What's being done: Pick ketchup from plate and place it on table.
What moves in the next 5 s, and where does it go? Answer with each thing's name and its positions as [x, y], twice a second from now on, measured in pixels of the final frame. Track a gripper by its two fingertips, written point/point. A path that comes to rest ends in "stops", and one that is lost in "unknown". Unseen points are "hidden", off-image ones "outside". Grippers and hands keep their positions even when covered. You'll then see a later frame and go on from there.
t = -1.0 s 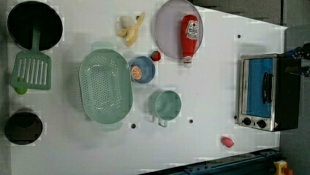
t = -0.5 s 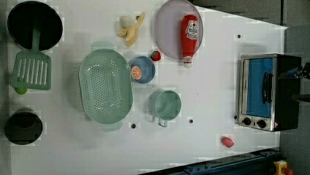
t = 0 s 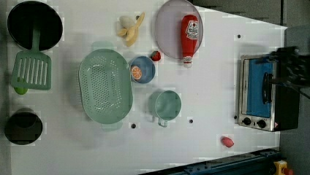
red ketchup bottle: [189, 38] [189, 38] [189, 38] [189, 38] [189, 38] [191, 38] [201, 38] [247, 46] [261, 65] [233, 84] [211, 94]
black robot gripper: [255, 62]/[269, 81] [219, 60]/[235, 71] [202, 52]/[218, 59] [187, 47]/[203, 51] [180, 42]/[196, 45] [180, 39]/[195, 42] [191, 39]/[206, 41] [234, 46]/[252, 48] [249, 61]/[268, 68] [222, 82]/[238, 89] [205, 90]/[219, 98]

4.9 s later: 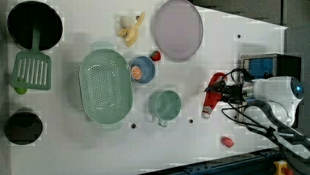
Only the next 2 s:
red ketchup bottle: [214, 93] [203, 95] stops
black robot gripper: [204, 91]/[219, 98] [208, 86]/[220, 97] [244, 78]/[255, 94] [281, 69]/[290, 90] [300, 65]/[308, 87]

